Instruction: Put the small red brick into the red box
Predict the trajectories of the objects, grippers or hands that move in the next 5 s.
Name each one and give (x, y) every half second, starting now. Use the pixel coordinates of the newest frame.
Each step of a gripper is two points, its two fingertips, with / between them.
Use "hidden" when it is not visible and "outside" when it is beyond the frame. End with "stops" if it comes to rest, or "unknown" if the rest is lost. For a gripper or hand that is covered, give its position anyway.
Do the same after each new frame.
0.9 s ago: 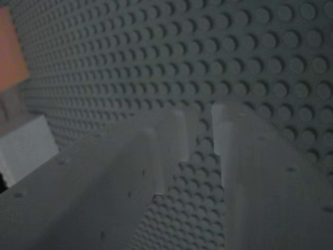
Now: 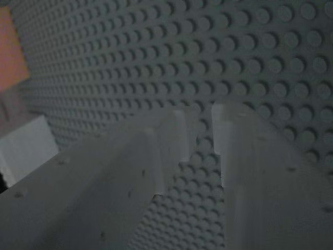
small red brick: hidden hidden hidden hidden hidden hidden (205, 144) (187, 117) (170, 90) (174, 100) (178, 111)
gripper: (194, 108)/(217, 104) (194, 108)/(217, 104) (194, 108)/(217, 104) (194, 108)/(217, 104) (194, 108)/(217, 104) (194, 108)/(217, 104) (175, 108)/(217, 104) (128, 109)/(217, 104) (81, 109)/(217, 103) (105, 109)/(217, 103) (128, 108)/(217, 103)

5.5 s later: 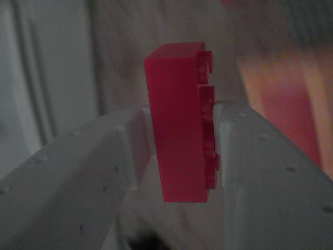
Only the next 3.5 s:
gripper: (152, 107)/(217, 103) (139, 107)/(217, 103) (125, 106)/(217, 103) (151, 108)/(217, 104) (186, 109)/(217, 104) (194, 109)/(217, 104) stops

